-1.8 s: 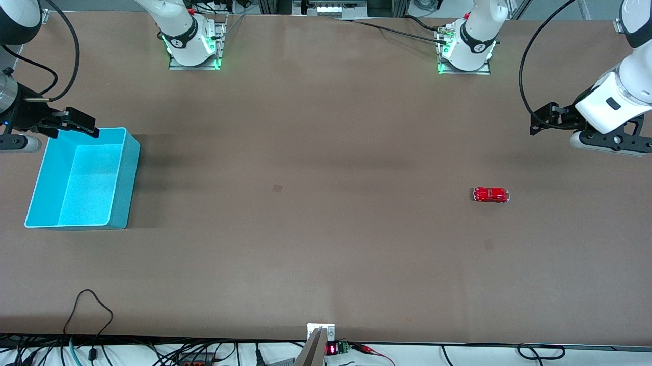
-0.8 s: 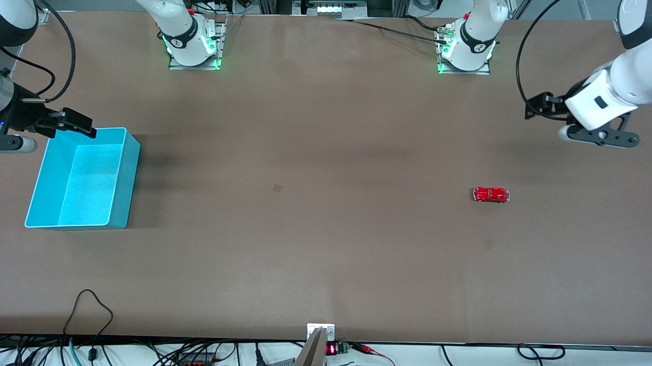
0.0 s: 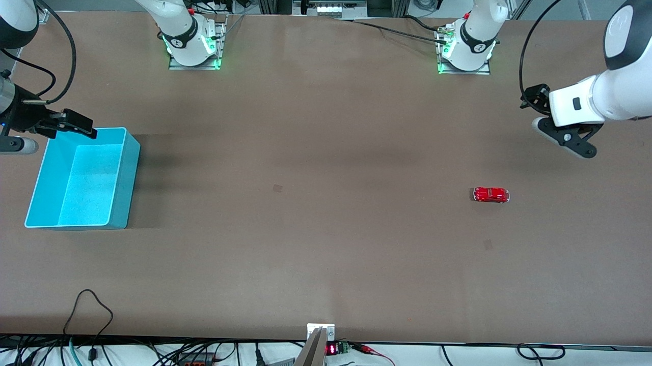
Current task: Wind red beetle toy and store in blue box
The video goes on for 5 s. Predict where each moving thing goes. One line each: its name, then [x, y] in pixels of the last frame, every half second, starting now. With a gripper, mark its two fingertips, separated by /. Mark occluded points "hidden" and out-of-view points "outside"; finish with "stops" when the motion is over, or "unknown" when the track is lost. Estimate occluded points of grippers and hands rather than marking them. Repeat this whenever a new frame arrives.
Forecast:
red beetle toy car: [491, 194] [491, 194] [491, 194] [491, 194] [492, 195] [504, 195] [517, 195] [530, 195] [537, 196] [509, 194] [413, 182]
robot's left gripper: [524, 105]/[555, 125] [518, 143]/[538, 170] [504, 167]/[513, 194] [495, 179]/[501, 204] [494, 189]/[496, 200] [494, 189]/[496, 200] [511, 188]/[514, 200] [534, 189]/[537, 200] [541, 190]/[543, 201] [545, 189]/[551, 212] [548, 181]/[553, 207]

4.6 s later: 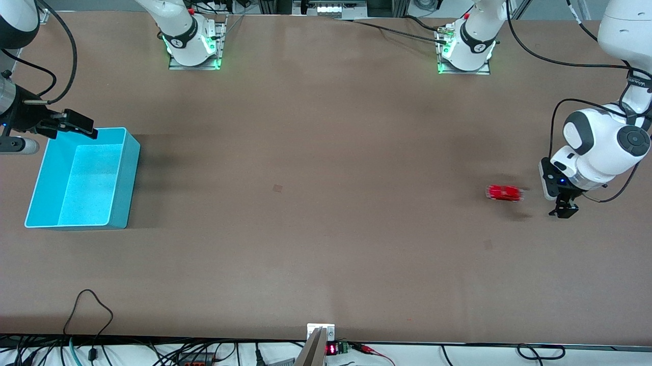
red beetle toy car: [505, 193] [399, 180] [294, 167] [207, 157] [180, 153] [158, 150] stops
robot's left gripper: [546, 189]/[551, 213] [550, 178]/[554, 205] [565, 157]/[570, 188] [570, 144]/[581, 175] [560, 128]/[579, 157] [543, 117]/[572, 137] [520, 116]/[556, 130] [528, 133]/[567, 140] [534, 132]/[574, 137] stops
robot's right gripper: [58, 135]/[94, 135] [67, 136]/[104, 135] [77, 131]/[113, 129] [86, 125]/[120, 123] [119, 133]/[151, 129] [140, 129]/[169, 117] [135, 138]/[155, 117] [141, 151]/[154, 129] [144, 157]/[156, 135] [149, 157]/[161, 135] [155, 157]/[163, 142]

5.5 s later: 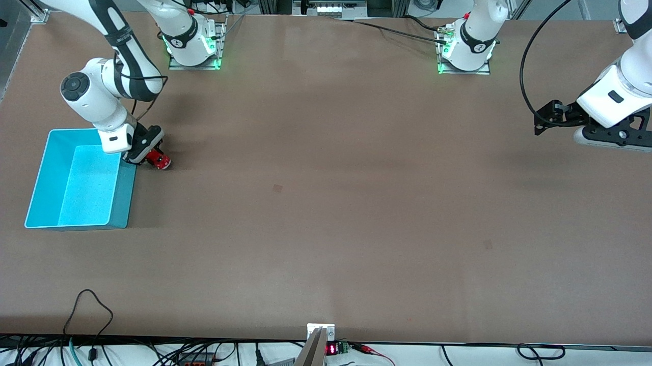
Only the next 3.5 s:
red beetle toy car: [155, 158] [142, 169] [102, 156] stops
robot's right gripper: [151, 163]/[159, 154] [135, 172]/[148, 166] [93, 159]/[107, 158] [81, 155]/[94, 156] [85, 158]/[97, 159] [81, 158]/[101, 159] [56, 163]/[86, 162] [35, 134]/[73, 135]

